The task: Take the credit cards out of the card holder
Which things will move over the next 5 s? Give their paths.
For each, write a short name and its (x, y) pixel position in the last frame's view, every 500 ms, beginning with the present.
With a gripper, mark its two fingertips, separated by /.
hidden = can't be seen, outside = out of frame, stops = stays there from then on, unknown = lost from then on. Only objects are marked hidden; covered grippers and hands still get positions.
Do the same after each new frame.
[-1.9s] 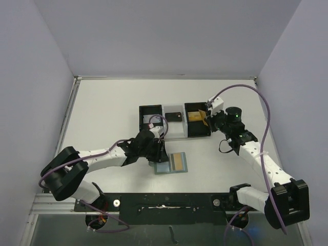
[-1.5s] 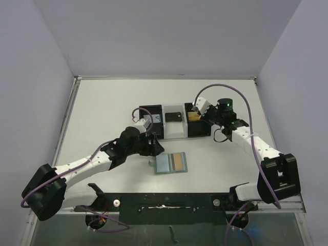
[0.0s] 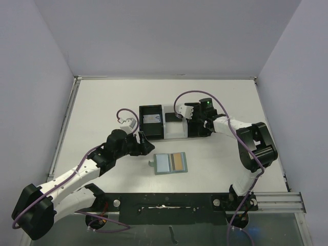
robot's left gripper: (144, 146)/(154, 146) (144, 148)/(154, 148) (145, 149)/(154, 149) (145, 149)/(155, 149) (145, 150)/(155, 150) (144, 149)/(154, 149) (144, 149)/(154, 149) (144, 149)/(154, 149) (144, 147)/(154, 147) (144, 141)/(154, 140) (151, 147)/(159, 145)
robot's right gripper: (195, 114)/(196, 112) (196, 114)/(197, 110) (195, 116)/(196, 112) (193, 110)/(197, 107) (193, 120)/(195, 121) (194, 124)/(196, 124) (194, 120)/(196, 120) (194, 118)/(197, 118) (195, 116)/(203, 116) (203, 112)/(220, 117) (184, 142)/(193, 146)

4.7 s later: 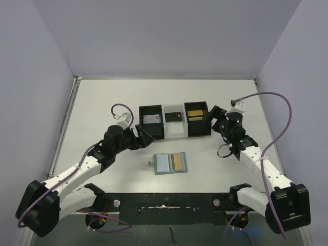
robot's left gripper: (144, 140)/(154, 139) (154, 146)/(162, 145) (159, 153)/(165, 152) (164, 158)/(169, 158) (155, 163)/(161, 163) stops
robot's right gripper: (203, 117)/(218, 123) (181, 145)/(189, 148) (179, 155)/(183, 157) (177, 158)/(181, 159) (175, 156)/(179, 157) (177, 159)/(180, 160) (176, 157)/(178, 158) (178, 153)/(182, 154) (175, 157)/(178, 158) (175, 157)/(176, 158) (175, 159)/(178, 159)

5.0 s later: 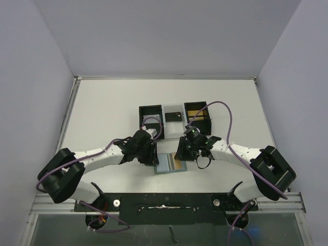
robot's left gripper: (155, 163)/(158, 163) (157, 163)/(160, 164) (155, 166)/(159, 166) (154, 168)/(157, 168) (154, 168)/(157, 168) (154, 168)/(157, 168) (154, 168)/(157, 168) (155, 167)/(158, 167) (157, 156)/(163, 156) (163, 161)/(167, 160) (162, 161)/(164, 161)
robot's right gripper: (175, 158)/(179, 159) (174, 157)/(180, 158) (173, 161)/(178, 161) (172, 159)/(175, 158) (168, 160)/(179, 160) (171, 159)/(178, 159) (172, 159)/(176, 158) (167, 158)/(172, 157) (173, 158)/(177, 158) (172, 159)/(175, 159) (172, 159)/(174, 160)

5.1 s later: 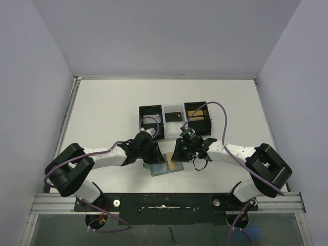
robot's right gripper: (172, 159)/(174, 160) (172, 160)/(174, 160) (171, 159)/(173, 160) (171, 159)/(173, 160) (171, 159)/(174, 159) (167, 161)/(170, 161) stops

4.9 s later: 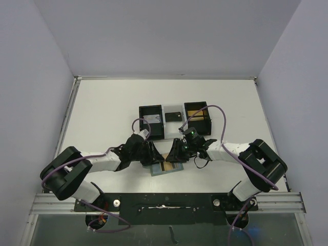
gold credit card: (166, 162) (166, 162) (166, 162) (165, 162) (163, 163) (161, 164) (159, 166) (158, 168) (160, 168) stops
robot's left gripper: (160, 162)/(164, 160) (160, 162)/(162, 161) (156, 161)/(160, 158) (155, 159)/(159, 157) (155, 158)/(161, 156) (151, 160)/(157, 158) (151, 161)/(155, 159) (147, 167)/(152, 166) (153, 169)/(153, 169) stops
robot's right gripper: (166, 161)/(169, 161) (164, 162)/(167, 163) (169, 157)/(173, 158) (165, 160)/(169, 161) (163, 160)/(166, 161) (162, 160)/(165, 161) (158, 162)/(161, 163) (158, 163)/(161, 163) (160, 162)/(163, 162) (163, 166)/(166, 166) (163, 165)/(164, 166)

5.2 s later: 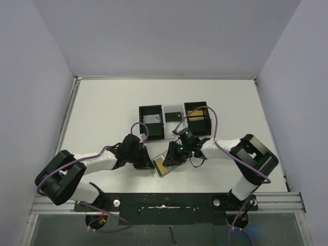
gold credit card: (161, 167) (161, 166) (161, 166) (161, 167) (163, 165) (165, 161) (186, 130) (194, 116) hidden hidden hidden
robot's left gripper: (155, 168)/(155, 168) (154, 168)/(155, 168) (154, 168)/(154, 168) (155, 168)/(155, 168) (154, 167)/(155, 167) (153, 166)/(153, 166) (145, 159)/(146, 159) (138, 148)/(146, 147) (140, 152)/(149, 151) stops
robot's right gripper: (163, 165)/(164, 165) (162, 164)/(163, 164) (161, 163)/(162, 163) (157, 165)/(157, 166) (158, 165)/(160, 165) (162, 162)/(162, 162) (191, 124)/(191, 124) (203, 115)/(203, 115) (196, 111)/(196, 111) (195, 110)/(195, 110) (195, 113)/(195, 111)

